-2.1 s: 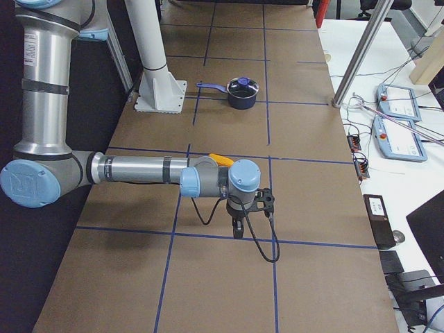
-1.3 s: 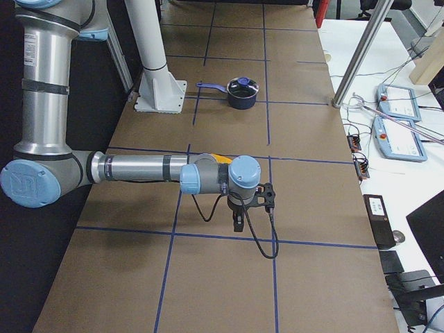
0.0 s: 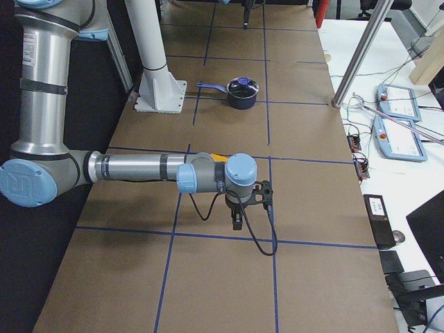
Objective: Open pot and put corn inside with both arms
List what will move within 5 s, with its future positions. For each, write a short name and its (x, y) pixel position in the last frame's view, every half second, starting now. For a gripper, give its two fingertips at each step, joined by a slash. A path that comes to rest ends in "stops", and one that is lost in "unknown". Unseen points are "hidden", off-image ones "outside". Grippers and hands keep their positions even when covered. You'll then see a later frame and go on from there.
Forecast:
glass lid with blue knob: (243, 86) (243, 86) (243, 86) (243, 86) (243, 86) (243, 86) (244, 79) (246, 62) (245, 56) (242, 60) (240, 63)
robot's left gripper: (244, 28)/(244, 31) (233, 54)/(233, 60) (235, 69)/(235, 78) (240, 76)/(239, 85) (241, 78)/(241, 88) (241, 79)/(241, 88) (243, 77)/(243, 84) (246, 56)/(246, 62) (243, 47)/(242, 54) (240, 53)/(239, 60) (240, 55)/(239, 62)
robot's right gripper: (235, 201)/(236, 224) (235, 200)/(236, 224) (235, 199)/(236, 222) (234, 199)/(236, 222) (234, 199)/(235, 223) (234, 199)/(235, 223) (234, 199)/(235, 222) (234, 197)/(235, 221) (233, 195)/(234, 218) (232, 194)/(234, 216) (233, 188)/(235, 210)

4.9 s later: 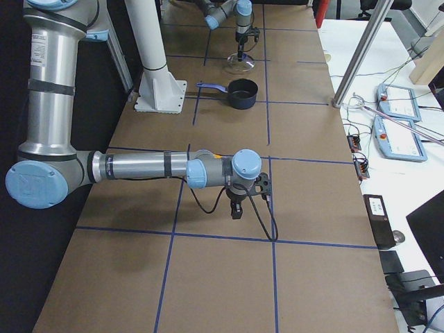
yellow corn cob: (222, 160) hidden hidden hidden (222, 160) (222, 160) (225, 148) (231, 120) (235, 103) (238, 96) (241, 89)
robot's left gripper: (240, 55)/(239, 61) (240, 55)/(239, 62) (240, 51)/(239, 60) (244, 40)/(243, 48) (247, 27)/(246, 35) (247, 27)/(246, 34) (247, 26)/(246, 34) stops
robot's right gripper: (231, 191)/(234, 213) (236, 179)/(237, 199) (237, 168)/(237, 188) (236, 157)/(233, 175) (229, 155)/(224, 170) (225, 155)/(220, 169) (223, 155)/(220, 162) (226, 132)/(224, 138) (238, 85)/(235, 91) (241, 81)/(238, 86) (244, 82)/(241, 88)

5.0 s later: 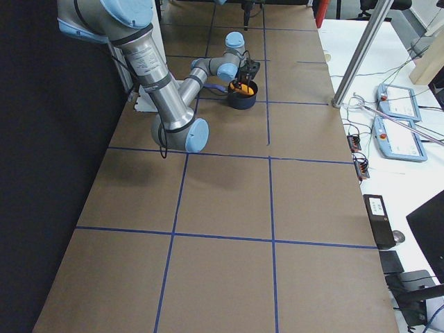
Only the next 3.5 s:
robot's left gripper: (246, 23)/(245, 31) (246, 22)/(245, 30) (250, 14)/(247, 21) outside/(253, 5) outside stops
robot's right gripper: (244, 82)/(241, 88) (249, 80)/(242, 94) (261, 118)/(257, 135) (253, 179)/(255, 200) (241, 211)/(243, 235) (235, 218)/(238, 243) (237, 217)/(240, 241) (242, 213)/(246, 237)

